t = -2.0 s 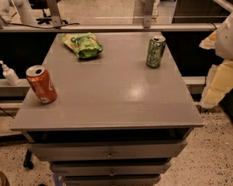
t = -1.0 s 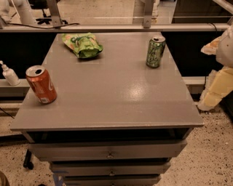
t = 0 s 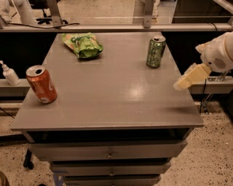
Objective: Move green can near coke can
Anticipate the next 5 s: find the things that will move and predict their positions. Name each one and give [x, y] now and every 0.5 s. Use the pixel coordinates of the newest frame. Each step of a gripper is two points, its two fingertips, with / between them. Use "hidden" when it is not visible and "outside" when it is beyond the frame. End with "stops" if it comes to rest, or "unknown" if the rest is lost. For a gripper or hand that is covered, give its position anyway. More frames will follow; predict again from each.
green soda can: [156, 52] [156, 52] [156, 52] [156, 52] [156, 52] [155, 51] [157, 48] [159, 40] [157, 39] [141, 38] [125, 47]
robot gripper: [177, 87]/[197, 48] [165, 78]/[188, 46] [153, 70]/[179, 44] [148, 66]/[171, 44] [143, 61]/[162, 44] [146, 56]/[153, 46] [148, 54]/[153, 44] [149, 46]/[155, 36] [147, 44]/[153, 35] [131, 44]/[137, 34] [114, 54]/[121, 42]

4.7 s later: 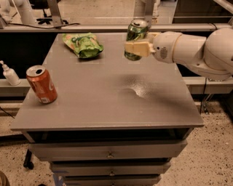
green soda can: [136, 40] [120, 50] [103, 62] [91, 72] [82, 78] [75, 83] [70, 86] [67, 87] [66, 86] stops
robot gripper: [126, 47]/[132, 36] [109, 57]/[115, 45] [91, 70]/[99, 57] [80, 80]/[88, 66] [72, 86]/[80, 72] [65, 91]/[73, 77] [60, 94]/[69, 79] [57, 95]/[66, 80] [55, 94]/[65, 79] [54, 96]/[69, 77] [52, 106]/[84, 70]

